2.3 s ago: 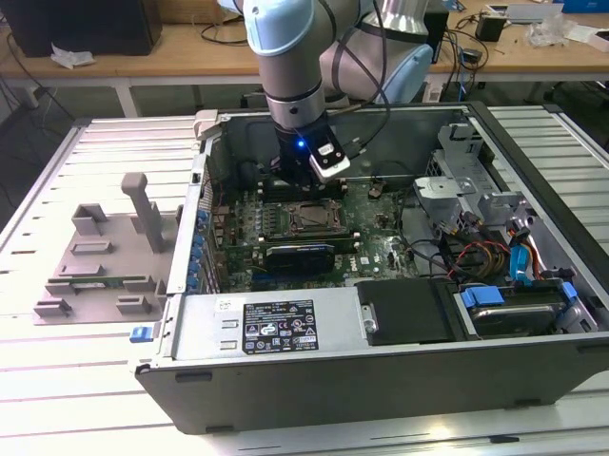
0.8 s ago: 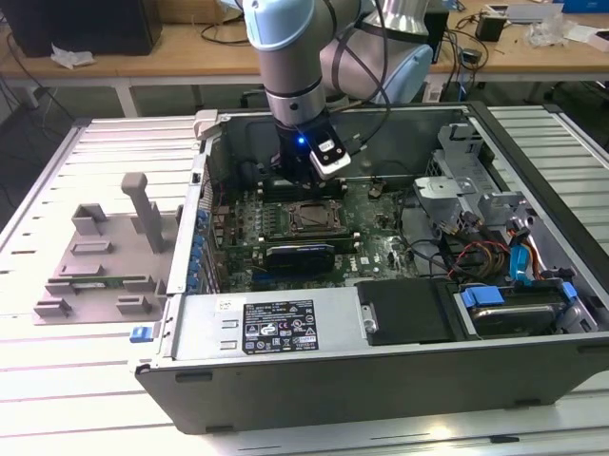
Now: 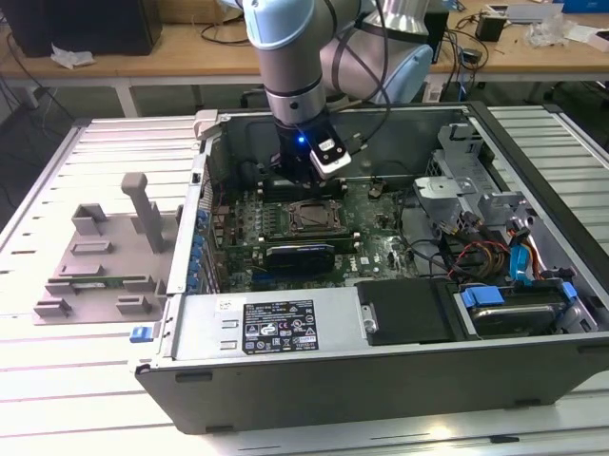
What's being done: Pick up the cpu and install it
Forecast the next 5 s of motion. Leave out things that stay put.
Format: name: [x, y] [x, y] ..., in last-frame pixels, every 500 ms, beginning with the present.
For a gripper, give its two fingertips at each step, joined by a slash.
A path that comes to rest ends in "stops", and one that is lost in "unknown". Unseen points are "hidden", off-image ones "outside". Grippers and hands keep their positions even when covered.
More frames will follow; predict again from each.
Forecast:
gripper: [317, 195]/[317, 195] [317, 197]/[317, 197] [317, 199]/[317, 199] [317, 199]/[317, 199] [317, 192]/[317, 192] [312, 204]/[312, 204] [314, 210]/[314, 210] [318, 212]/[318, 212] [318, 212]/[318, 212] [319, 205]/[318, 205] [319, 200]/[319, 200]

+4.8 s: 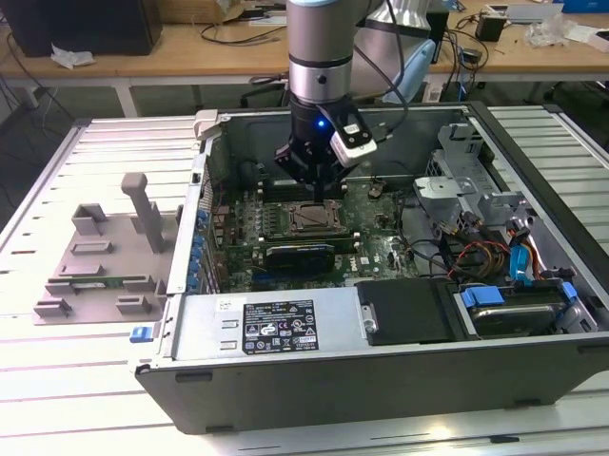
gripper: [319, 201]/[319, 201] [319, 200]/[319, 200] [319, 200]/[319, 200] [319, 200]/[319, 200] [319, 201]/[318, 201] [319, 204]/[319, 204] [320, 209]/[319, 209] [321, 218]/[320, 218] [320, 219]/[320, 219] [316, 221]/[316, 221] [314, 222]/[314, 222]

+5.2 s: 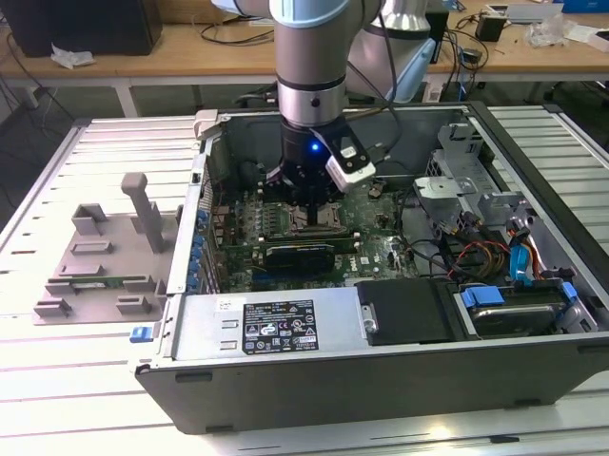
gripper: [311, 222]/[311, 222] [305, 225]/[305, 225] [300, 229]/[300, 229] [297, 233]/[296, 233] [295, 230]/[295, 230] [293, 230]/[293, 230] stops

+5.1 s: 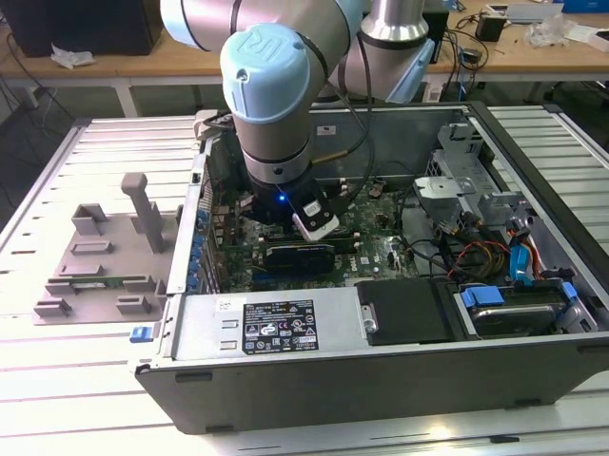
gripper: [288, 229]/[288, 229] [288, 228]/[288, 228] [288, 222]/[288, 222] [289, 219]/[288, 219] [290, 225]/[289, 225] [293, 221]/[293, 222] [297, 218]/[297, 218] [308, 215]/[308, 215] [312, 212]/[312, 212] [315, 209]/[315, 209] [317, 203]/[317, 203]

